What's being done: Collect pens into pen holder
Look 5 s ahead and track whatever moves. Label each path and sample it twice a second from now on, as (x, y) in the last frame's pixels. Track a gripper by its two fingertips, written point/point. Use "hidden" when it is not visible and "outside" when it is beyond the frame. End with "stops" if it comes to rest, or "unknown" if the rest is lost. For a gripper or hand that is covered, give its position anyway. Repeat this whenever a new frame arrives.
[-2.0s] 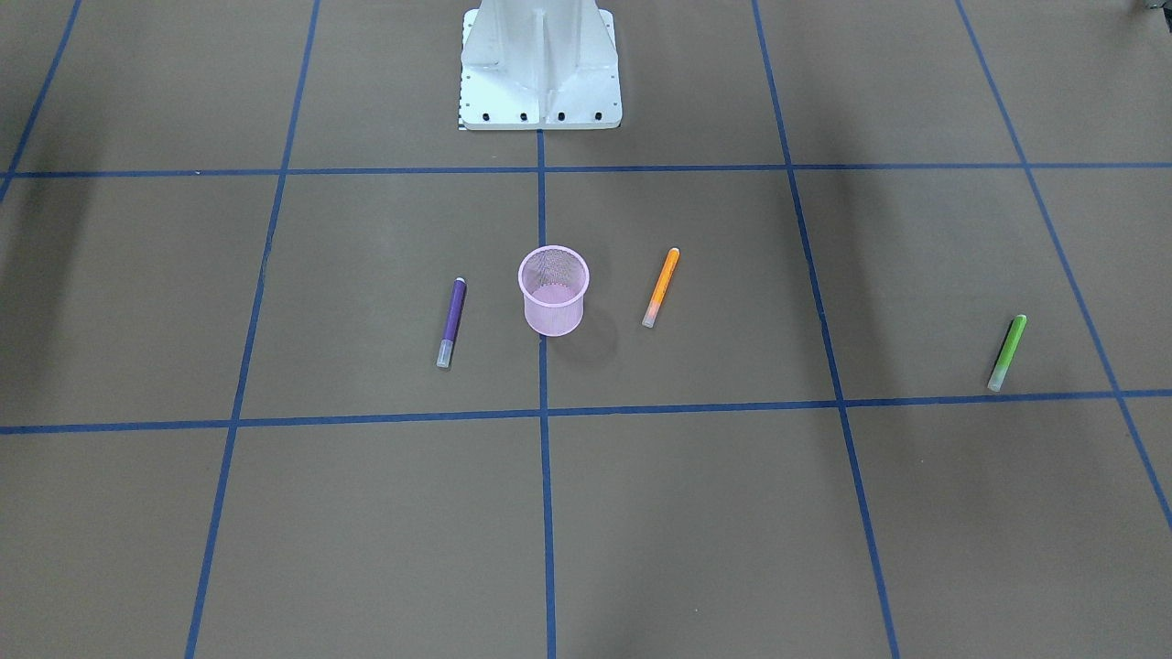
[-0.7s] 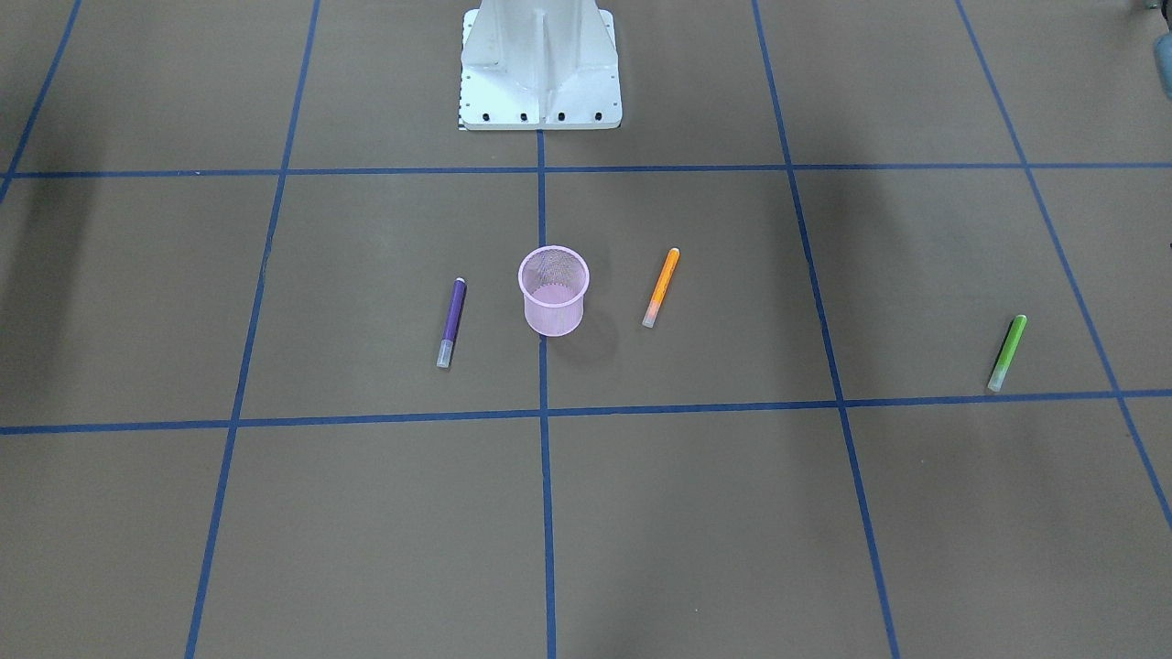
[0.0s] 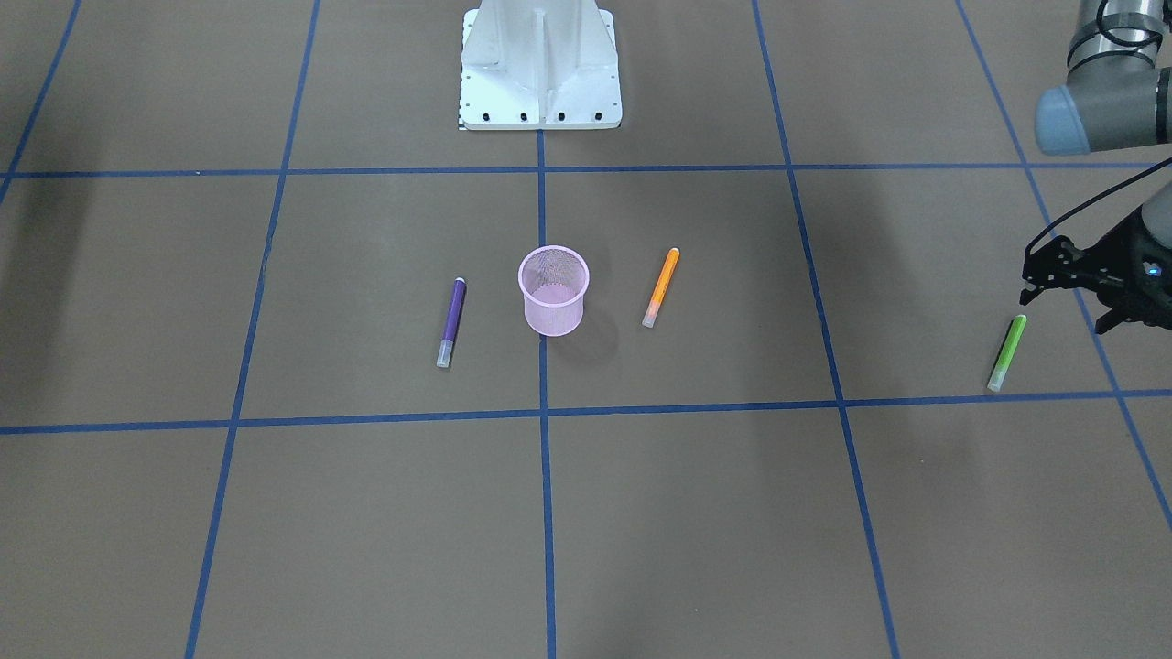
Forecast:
green highlighter pen: (1007, 353) (1007, 353) (1007, 353) (1007, 353) (1007, 353) (1007, 353) (1007, 353) (1006, 353) (1002, 350) (1023, 367) (1030, 378)
robot's left gripper: (1096, 329)/(1026, 301) (1068, 360)/(1001, 333) (1038, 370)/(975, 343) (1026, 368)/(965, 341) (1026, 367)/(968, 342) (1021, 369)/(974, 348) (1016, 369)/(976, 351) (1011, 368)/(980, 355) (999, 364)/(989, 360) (1027, 382)/(1016, 378) (1033, 397)/(1020, 394)

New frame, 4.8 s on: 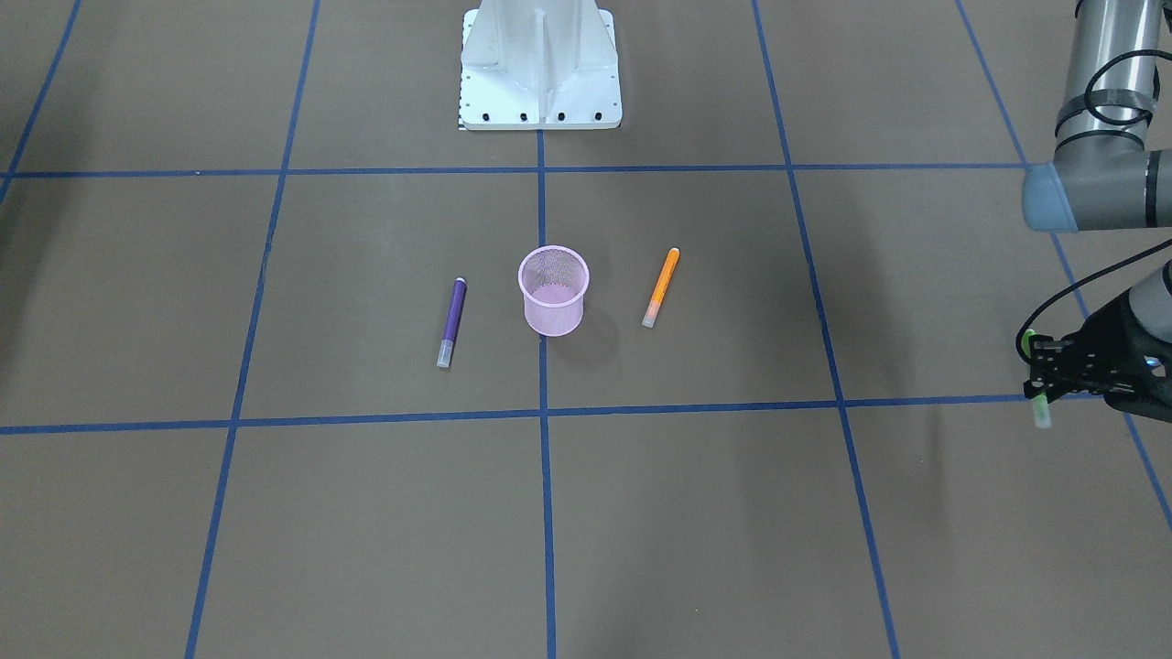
green highlighter pen: (1037, 379) (1016, 376) (1007, 373) (1000, 370) (993, 367) (990, 367) (989, 367) (957, 366) (885, 360) (798, 344) (707, 324)
robot's left gripper: (1038, 396)/(1025, 393) (1020, 394)/(1006, 392) (1005, 389)/(992, 387) (997, 384)/(984, 382) (996, 384)/(983, 382) (996, 385)/(984, 383) (997, 385)/(984, 383) (987, 392)/(974, 390) (920, 383)/(907, 382) (743, 340)/(729, 338) (611, 293)/(597, 290)

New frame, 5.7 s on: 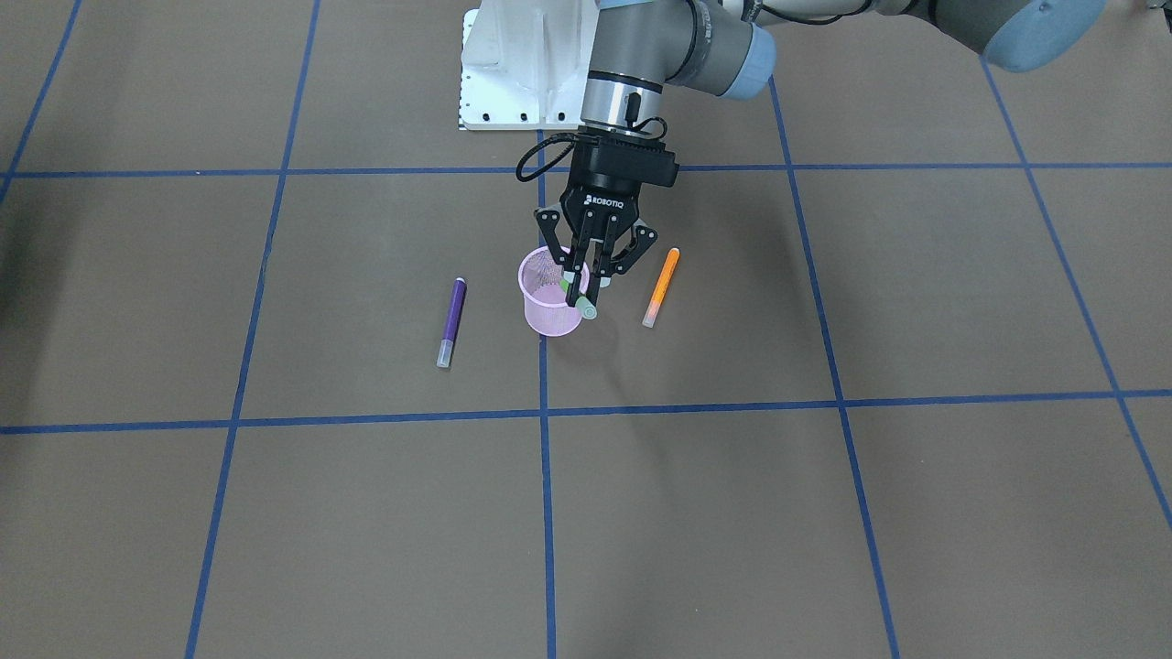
green highlighter pen: (579, 297) (568, 293) (559, 292) stops
yellow highlighter pen: hidden hidden hidden hidden hidden hidden hidden hidden hidden (118, 345) (197, 331)
robot's left gripper: (586, 306)/(573, 304) (575, 305)/(561, 303) (563, 294)/(550, 292) (557, 290)/(543, 287) (573, 279)/(505, 259) (610, 306)/(538, 283) (671, 325)/(599, 303) (691, 327)/(621, 305) (699, 329)/(631, 307) (702, 334)/(641, 310) (692, 324)/(636, 299)
robot's right gripper: outside outside outside outside outside outside outside outside outside (89, 345)/(75, 355) (174, 328)/(162, 339)

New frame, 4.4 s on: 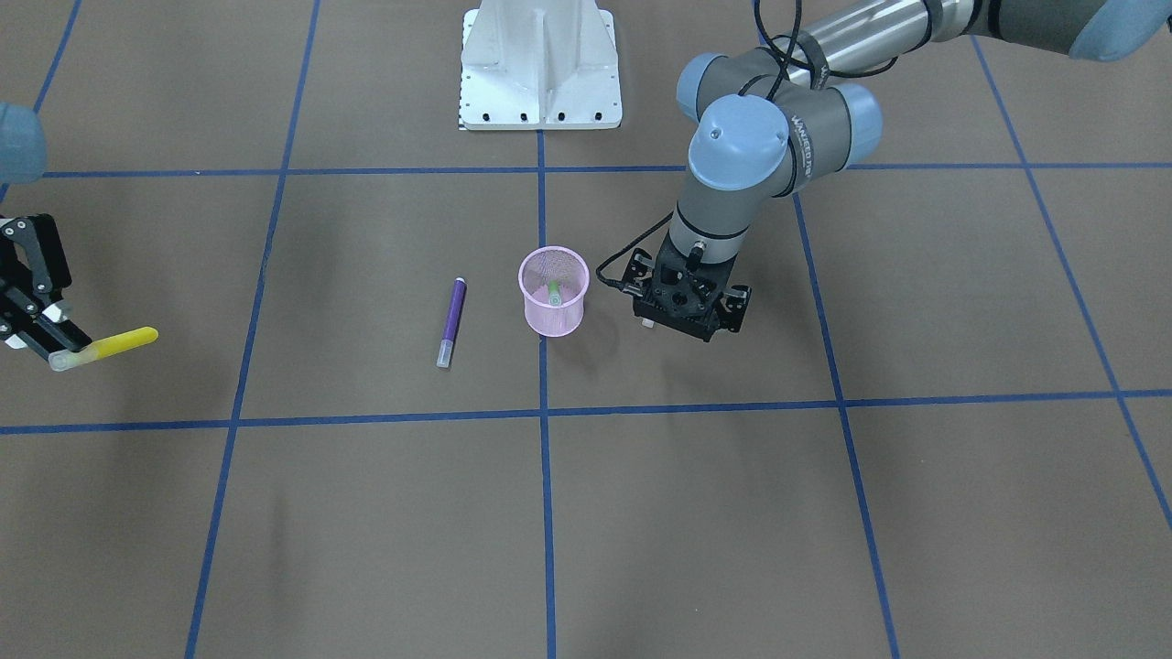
yellow highlighter pen: (104, 348) (185, 333) (213, 326) (233, 321) (243, 318) (249, 317) (260, 314) (288, 308) (400, 288) (497, 272) (522, 276)
robot's left gripper: (703, 335)/(640, 311) (694, 326)/(637, 301) (682, 313)/(630, 289) (679, 312)/(637, 293) (672, 309)/(639, 294) (667, 305)/(641, 294) (656, 301)/(646, 297) (657, 305)/(646, 301) (671, 309)/(659, 305) (679, 296)/(665, 292) (686, 291)/(671, 287)
robot's right gripper: (73, 347)/(59, 357) (163, 330)/(151, 341) (198, 322)/(186, 333) (223, 316)/(212, 327) (226, 316)/(215, 327) (228, 315)/(217, 326) (229, 315)/(218, 326) (269, 306)/(259, 317) (396, 284)/(386, 296) (501, 267)/(492, 277) (548, 259)/(538, 269)

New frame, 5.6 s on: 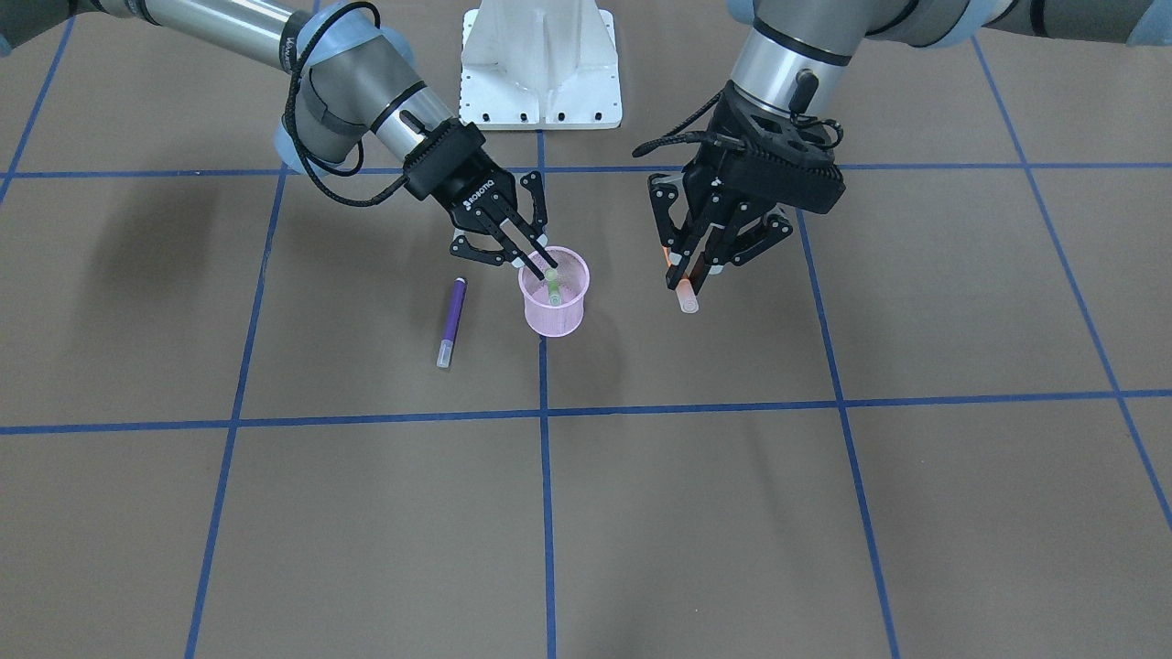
orange highlighter pen: (678, 280) (684, 289) (690, 299) (678, 298) (641, 284) (605, 271) (583, 269) (571, 276) (564, 281) (562, 286) (559, 292)
robot's left gripper: (687, 288)/(672, 284) (689, 288)/(674, 284) (710, 313)/(693, 310) (691, 309)/(674, 305) (641, 282)/(626, 278) (616, 266)/(601, 263) (595, 269)/(581, 266) (579, 271)/(566, 268) (567, 279)/(554, 276) (567, 277)/(538, 270) (592, 270)/(520, 253)
robot's right gripper: (556, 271)/(547, 280) (572, 260)/(536, 291) (561, 257)/(499, 301) (482, 284)/(410, 309) (436, 285)/(366, 287) (430, 293)/(363, 287) (433, 295)/(367, 288) (445, 299)/(381, 291) (454, 304)/(391, 294) (456, 304)/(394, 294) (465, 310)/(403, 300)

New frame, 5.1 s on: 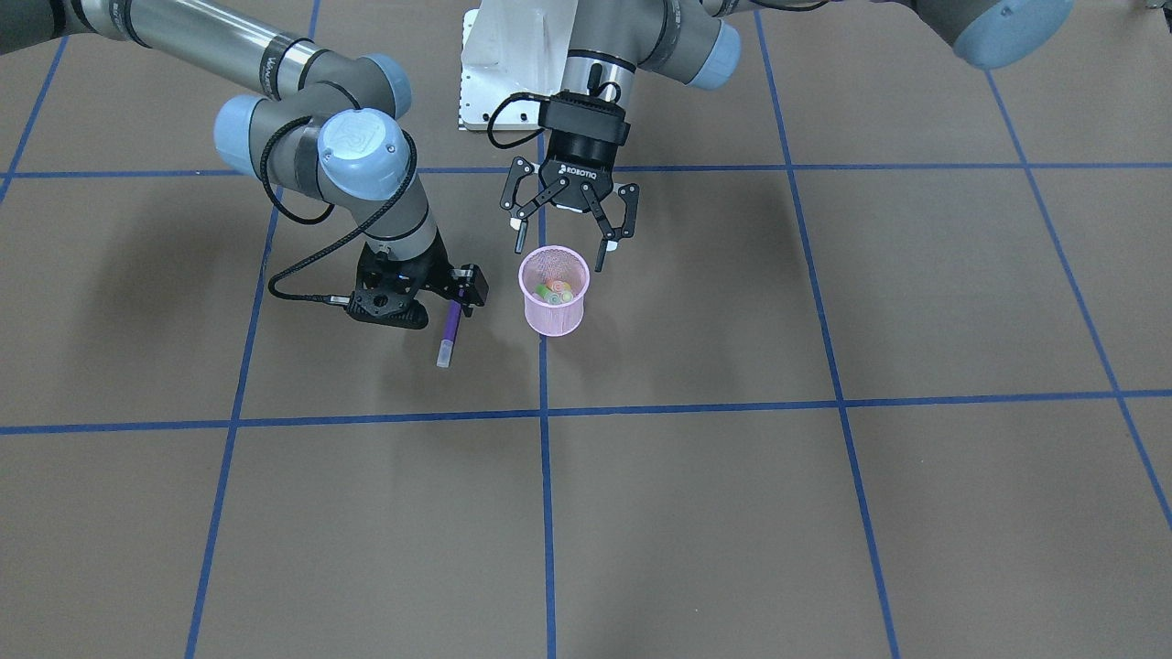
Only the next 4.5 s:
purple highlighter pen: (452, 322) (452, 322) (452, 322) (452, 322) (452, 322) (454, 322) (457, 321) (464, 315) (472, 307) (480, 300)
robot's left gripper: (593, 270)/(521, 253) (615, 252)/(542, 232) (643, 244)/(571, 223) (662, 241)/(590, 219) (665, 241)/(593, 219) (665, 241)/(593, 220) (665, 242)/(593, 221) (665, 242)/(593, 221) (695, 260)/(621, 241) (768, 288)/(690, 270)
robot's right gripper: (469, 315)/(407, 306) (472, 330)/(411, 320) (477, 340)/(417, 330) (485, 352)/(431, 342) (480, 354)/(430, 344) (475, 354)/(430, 345) (458, 352)/(445, 349) (455, 349)/(444, 347) (449, 326)/(436, 325) (479, 314)/(466, 319)

